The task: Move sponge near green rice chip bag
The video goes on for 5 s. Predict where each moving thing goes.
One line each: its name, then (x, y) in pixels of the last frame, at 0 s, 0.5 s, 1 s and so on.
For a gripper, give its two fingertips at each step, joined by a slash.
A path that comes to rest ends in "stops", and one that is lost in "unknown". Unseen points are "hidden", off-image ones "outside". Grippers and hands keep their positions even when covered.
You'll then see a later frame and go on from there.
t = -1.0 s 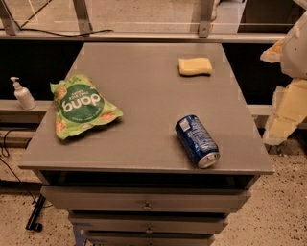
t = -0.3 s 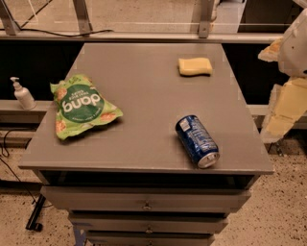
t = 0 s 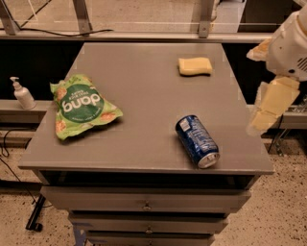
yellow sponge: (195, 67) (195, 67) (195, 67) (195, 67) (195, 67) (195, 67) (195, 67) (195, 67) (195, 66) (181, 63) (161, 71)
robot gripper with yellow fingers: (253, 132)/(248, 55) (223, 117)/(227, 53) (209, 104)/(218, 50) (203, 92)/(214, 47) (198, 80)/(210, 44) (190, 77)/(203, 49) (189, 76)/(198, 55) (190, 74)/(195, 59) (191, 72)/(194, 59) (180, 69)/(182, 57) (162, 76)/(162, 64)

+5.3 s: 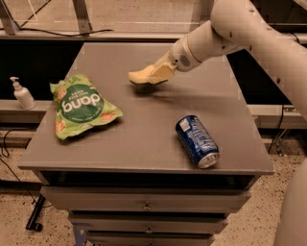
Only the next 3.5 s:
yellow sponge: (148, 75) (128, 81) (116, 87) (117, 88) (119, 91) (121, 94) stops
robot gripper with yellow fingers: (150, 81)/(149, 68) (132, 86)/(131, 72) (122, 92)/(120, 77) (121, 93)/(120, 77) (124, 100)/(124, 70) (131, 103)/(135, 56) (146, 90)/(155, 37) (156, 82)/(169, 24)

